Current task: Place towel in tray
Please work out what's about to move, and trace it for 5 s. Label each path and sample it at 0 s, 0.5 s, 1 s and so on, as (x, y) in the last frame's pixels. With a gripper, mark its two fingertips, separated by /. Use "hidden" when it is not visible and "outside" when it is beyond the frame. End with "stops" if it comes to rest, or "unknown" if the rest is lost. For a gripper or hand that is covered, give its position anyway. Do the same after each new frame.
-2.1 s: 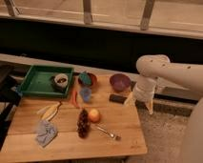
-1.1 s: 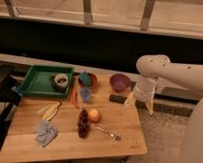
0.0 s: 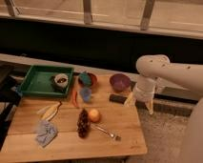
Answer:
robot's right gripper: (127, 107)/(152, 113) (114, 104)/(139, 107) (83, 103)/(109, 101) (75, 105)/(102, 102) (61, 113)/(88, 109) (35, 119)/(62, 113) (32, 120)/(59, 113) (29, 127)/(56, 117) (24, 135)/(50, 124) (23, 137)/(49, 125) (26, 137)/(50, 125)

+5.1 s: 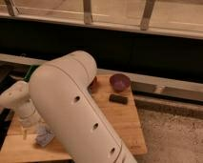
blue-gray towel: (46, 133) (46, 133) (45, 132) (44, 130) (43, 124) (49, 106) (53, 96) (51, 94) (41, 86) (30, 77) (32, 76)
robot's right gripper: (28, 137)/(52, 125) (35, 139)/(58, 129) (40, 139)/(54, 133) (46, 135)/(47, 134) (47, 129)/(48, 128) (51, 111)/(52, 111) (54, 103)/(56, 103) (54, 102)/(55, 101) (44, 93)/(45, 93) (32, 82)/(34, 81) (33, 81)/(34, 81)

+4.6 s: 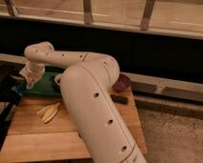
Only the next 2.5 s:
blue-gray towel: (31, 76) (32, 76) (43, 75) (42, 74) (41, 74) (44, 78)
robot's right gripper: (33, 81)/(34, 81) (33, 81)/(35, 81) (43, 80)/(44, 80) (37, 78)/(48, 79) (34, 77)/(49, 79) (33, 78)/(49, 79)

